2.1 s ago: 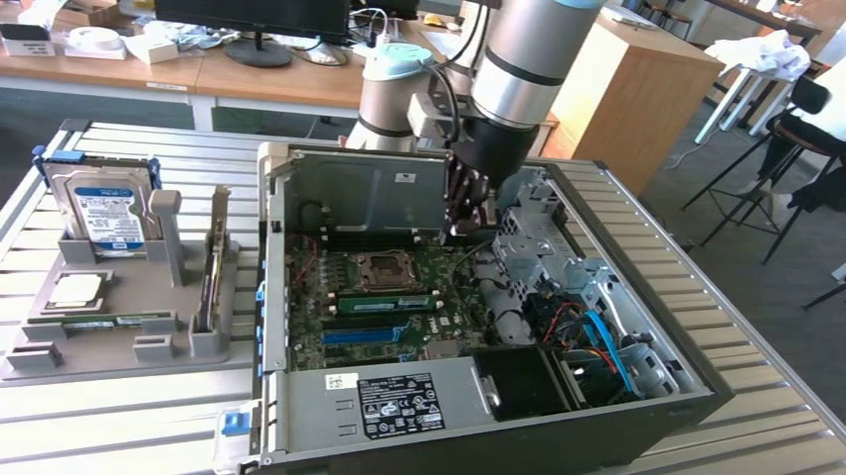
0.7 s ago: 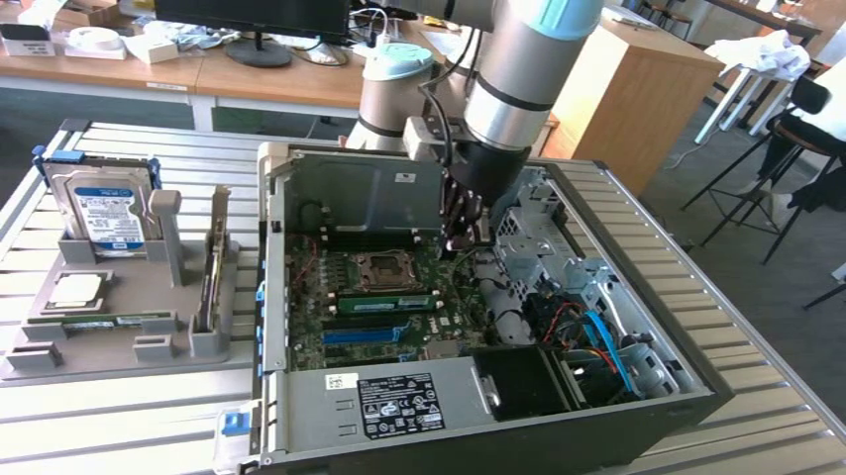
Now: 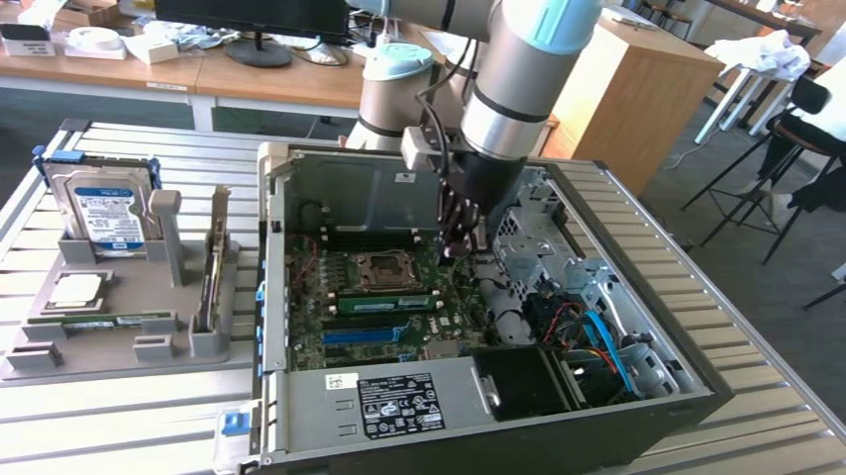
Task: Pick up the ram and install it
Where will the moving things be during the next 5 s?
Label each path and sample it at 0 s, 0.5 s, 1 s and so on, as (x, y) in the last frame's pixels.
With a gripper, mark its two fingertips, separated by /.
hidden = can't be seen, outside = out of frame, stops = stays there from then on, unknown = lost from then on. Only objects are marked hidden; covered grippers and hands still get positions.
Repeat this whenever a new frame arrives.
gripper: (442, 263)/(442, 263) (440, 268)/(440, 268) (439, 272)/(439, 273) (438, 277)/(438, 277) (436, 281)/(436, 281) (436, 282)/(436, 282) (441, 282)/(441, 282) (441, 284)/(441, 284) (439, 288)/(439, 288) stops

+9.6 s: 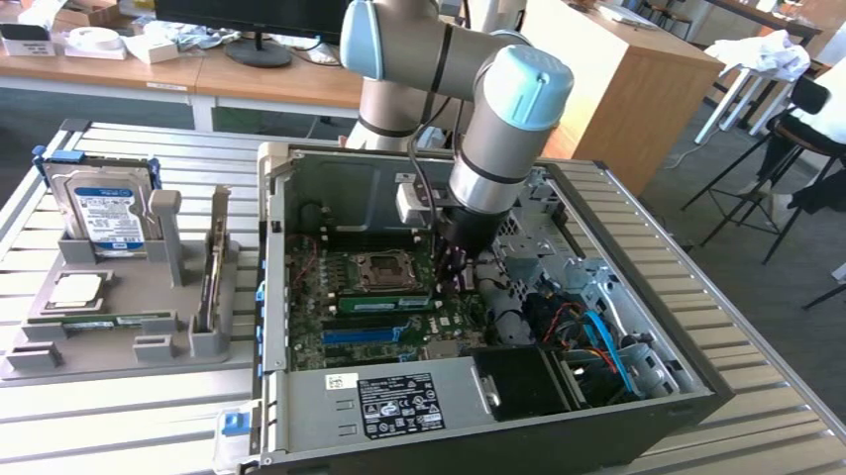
gripper: (435, 296)/(435, 296) (435, 296)/(435, 297) (435, 297)/(435, 297) (435, 297)/(435, 297) (437, 292)/(437, 292) (437, 291)/(437, 291) (424, 291)/(424, 292) (409, 292)/(409, 292) (394, 293)/(394, 293) (378, 293)/(378, 293) (369, 293)/(369, 294)

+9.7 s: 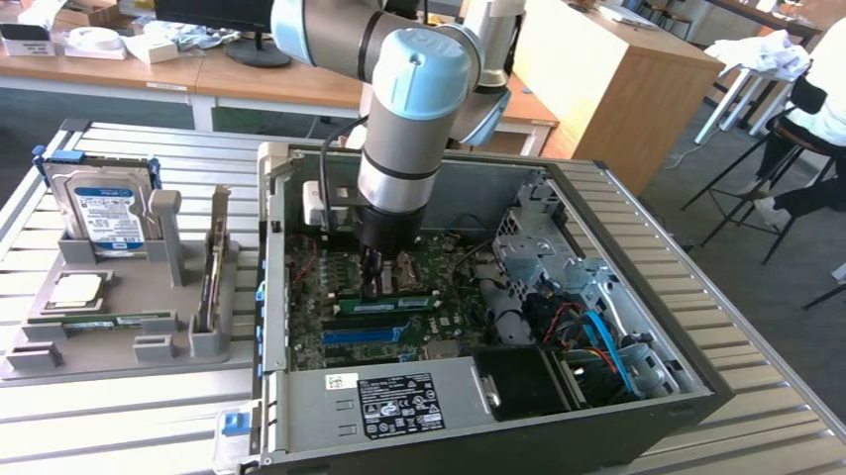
gripper: (368, 299)/(368, 300) (368, 299)/(368, 300) (369, 294)/(369, 294) (370, 282)/(370, 282) (373, 270)/(373, 270) (375, 257)/(375, 257) (377, 249)/(377, 249) (380, 248)/(380, 249) (392, 248)/(392, 249) (407, 248)/(407, 248) (409, 248)/(409, 248)

